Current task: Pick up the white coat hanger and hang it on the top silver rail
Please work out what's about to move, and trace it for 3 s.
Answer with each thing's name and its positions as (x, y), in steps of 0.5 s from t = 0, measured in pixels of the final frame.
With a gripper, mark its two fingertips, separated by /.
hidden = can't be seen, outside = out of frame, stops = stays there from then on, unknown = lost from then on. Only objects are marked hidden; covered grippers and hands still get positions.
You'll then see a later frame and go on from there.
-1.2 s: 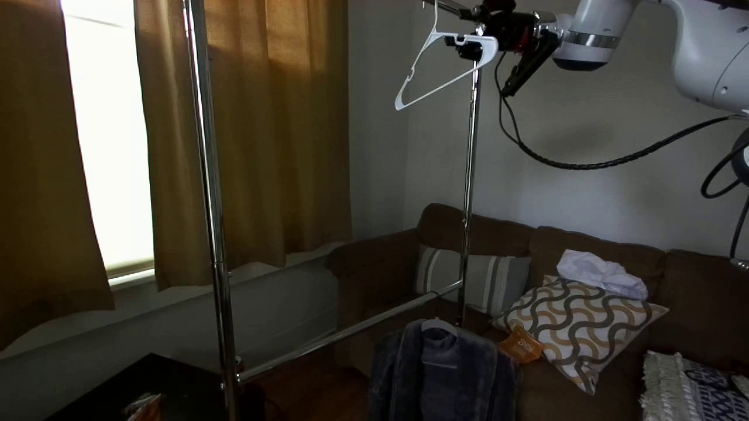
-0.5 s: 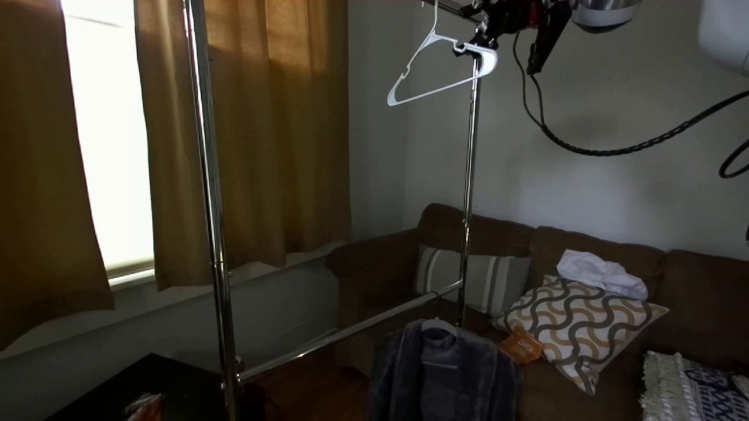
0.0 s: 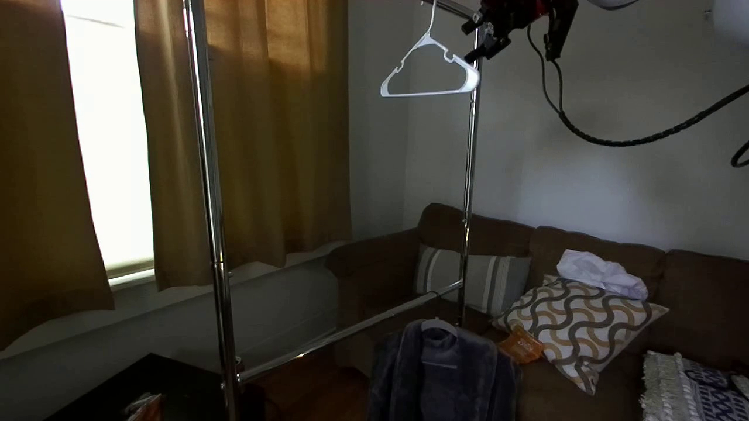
gripper: (466, 60)/(464, 34) (493, 48)/(487, 29) (519, 18)/(514, 6) outside outside outside outside

